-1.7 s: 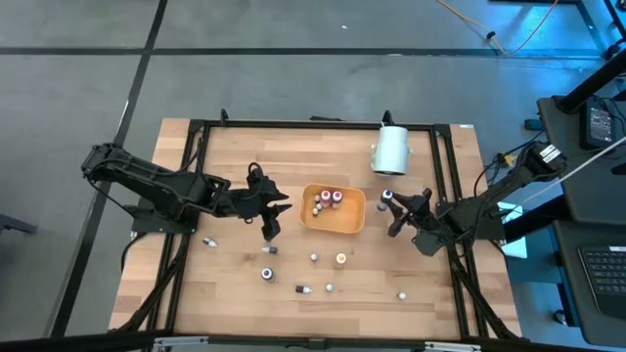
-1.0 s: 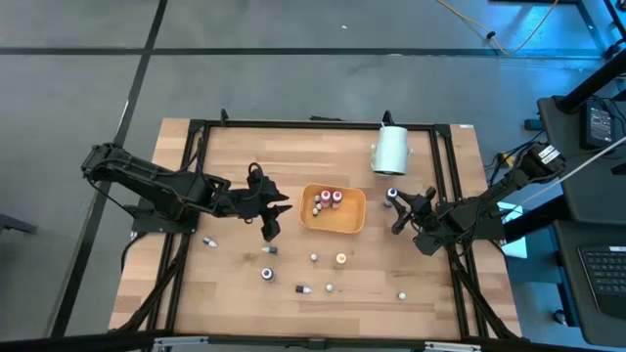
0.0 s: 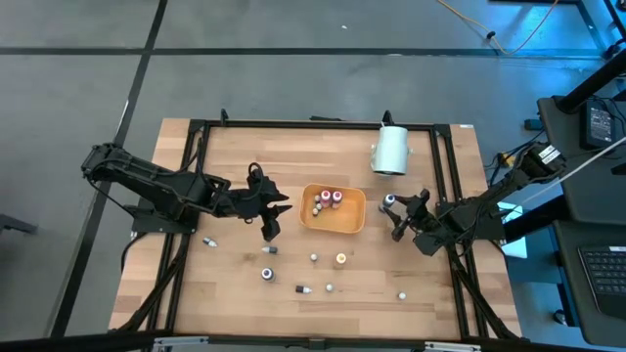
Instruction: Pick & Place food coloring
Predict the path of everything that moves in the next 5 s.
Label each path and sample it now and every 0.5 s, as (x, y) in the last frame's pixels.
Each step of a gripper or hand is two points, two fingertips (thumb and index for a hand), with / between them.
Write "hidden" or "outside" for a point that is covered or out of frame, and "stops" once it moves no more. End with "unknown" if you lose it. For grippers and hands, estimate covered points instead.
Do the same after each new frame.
blue food coloring bottle: (386, 203) (384, 207) (382, 211) (378, 210) (373, 203) (368, 195) (360, 195) (348, 201) hidden hidden (348, 202)
robot's right gripper: (383, 208)/(391, 197) (379, 214)/(387, 202) (376, 216)/(385, 203) (377, 219)/(384, 208) (379, 215)/(383, 207) (377, 210)/(380, 204) (361, 196)/(365, 189) (346, 206)/(350, 199) (346, 207)/(350, 197) (347, 202)/(352, 193) (351, 249)/(348, 237)

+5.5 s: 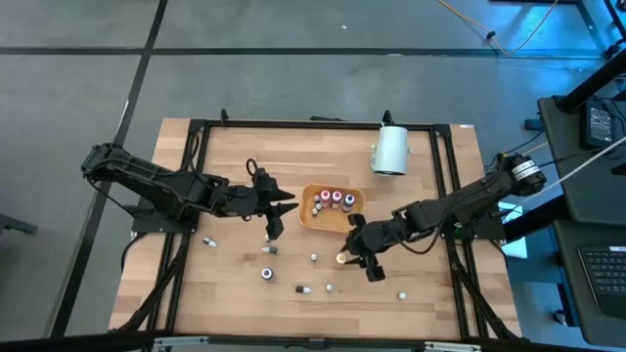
yellow food coloring bottle: (340, 260) (340, 260) (340, 260) (342, 239) (344, 219) (343, 210) (343, 213) hidden hidden (343, 213) (343, 213)
robot's left gripper: (296, 197)/(298, 204) (296, 198)/(298, 205) (299, 203)/(302, 210) (300, 204)/(302, 211) (288, 195)/(291, 202) (285, 196)/(287, 203) (285, 197)/(286, 205) (285, 199)/(286, 206) (271, 205)/(271, 213) (255, 216)/(253, 224) (255, 235)/(253, 243)
robot's right gripper: (345, 264)/(342, 253) (343, 270)/(336, 252) (341, 268)/(337, 254) (341, 261)/(339, 253) (343, 217)/(346, 210) (341, 211)/(345, 204) (341, 216)/(345, 209) (341, 218)/(346, 205) (312, 236)/(310, 216) (281, 262)/(278, 242) (297, 267)/(298, 247)

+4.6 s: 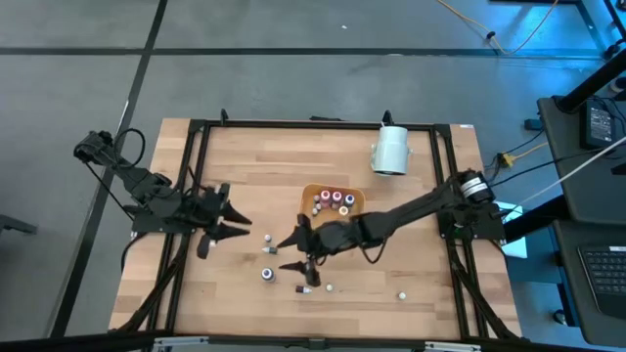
purple food coloring bottle: (267, 275) (267, 275) (267, 275) (267, 275) (268, 273) (277, 265) (314, 228) (322, 219) (327, 214) (330, 210) (330, 209)
passerby's left hand: outside outside outside outside outside outside outside outside outside (417, 26)/(422, 33) (345, 42)/(351, 50)
robot's left gripper: (252, 224)/(250, 232) (259, 237)/(257, 246) (268, 253)/(263, 268) (271, 261)/(267, 276) (272, 265)/(268, 279) (279, 263)/(277, 271) (312, 222)/(311, 230) (332, 208)/(332, 215) (331, 205)/(332, 213) stops
robot's right gripper: (279, 267)/(277, 247) (309, 265)/(313, 245) (323, 256)/(330, 236) (324, 256)/(330, 236) (325, 256)/(331, 236) (327, 256)/(334, 236) (364, 244)/(372, 225) (391, 238)/(400, 220) (381, 263)/(384, 246) (381, 270)/(383, 253) (378, 274)/(378, 258)

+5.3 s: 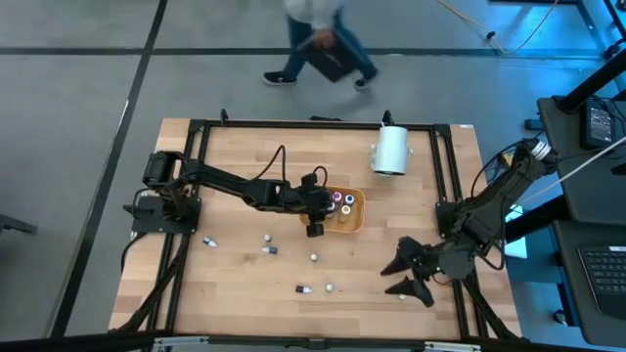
passerby's left hand: (312, 40)/(318, 47) (191, 26)/(198, 31) (111, 17)/(116, 24) outside outside outside outside outside outside outside outside
robot's left gripper: (331, 202)/(333, 211) (335, 206)/(335, 215) (335, 207)/(335, 216) (333, 212)/(333, 222) (330, 215)/(329, 224) (283, 219)/(284, 228) (261, 223)/(264, 232) (256, 228)/(259, 237) (257, 225)/(261, 234) (246, 231)/(248, 240) (223, 228)/(228, 242)
robot's right gripper: (384, 291)/(381, 274) (392, 309)/(399, 295) (393, 302)/(406, 291) (396, 302)/(406, 293) (394, 298)/(397, 295) (344, 232)/(346, 228) (313, 209)/(314, 205) (311, 207)/(311, 203) (310, 210)/(310, 203) (308, 206)/(308, 199) (314, 205)/(314, 197)

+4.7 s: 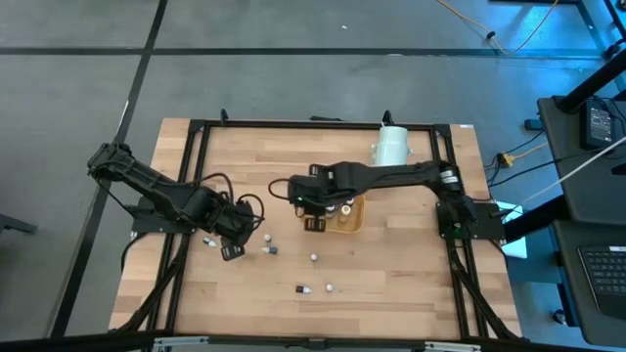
small blue dropper bottle: (209, 242) hidden hidden hidden hidden hidden hidden (324, 214) (321, 218) (320, 221) (320, 224)
robot's left gripper: (236, 227)/(239, 236) (215, 231)/(222, 247) (206, 233)/(209, 249) (206, 233)/(208, 247) (209, 240)/(210, 245) (228, 240)/(228, 244) (298, 222)/(298, 227) (323, 214)/(324, 218) (318, 217)/(319, 220) (319, 215)/(319, 220) (325, 223)/(325, 229)
robot's right gripper: (307, 206)/(308, 199) (323, 214)/(323, 206) (326, 218)/(328, 211) (326, 220)/(328, 213) (326, 220)/(328, 213) (331, 241)/(331, 233) (340, 248)/(341, 240) (350, 251)/(351, 243) (341, 264)/(343, 257) (335, 280)/(334, 273) (328, 293)/(327, 287)

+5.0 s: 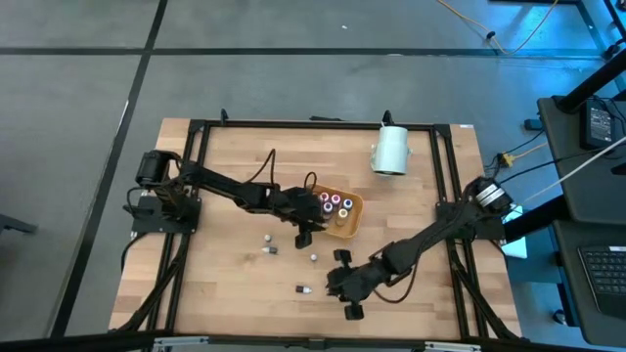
robot's left gripper: (325, 223)/(325, 229) (329, 225)/(328, 231) (328, 227)/(328, 233) (328, 229)/(327, 235) (327, 229)/(326, 235) (327, 229)/(326, 235) (326, 229)/(326, 236) (317, 218)/(316, 225) (289, 204)/(289, 211) (279, 205)/(279, 211) (279, 207)/(279, 213)
robot's right gripper: (328, 293)/(327, 287) (328, 297)/(328, 290) (333, 301)/(331, 284) (334, 298)/(331, 280) (328, 296)/(326, 282) (330, 290)/(328, 282) (328, 287)/(328, 282) (336, 268)/(335, 264) (326, 224)/(326, 220) (311, 217)/(313, 213) (303, 210)/(304, 207)

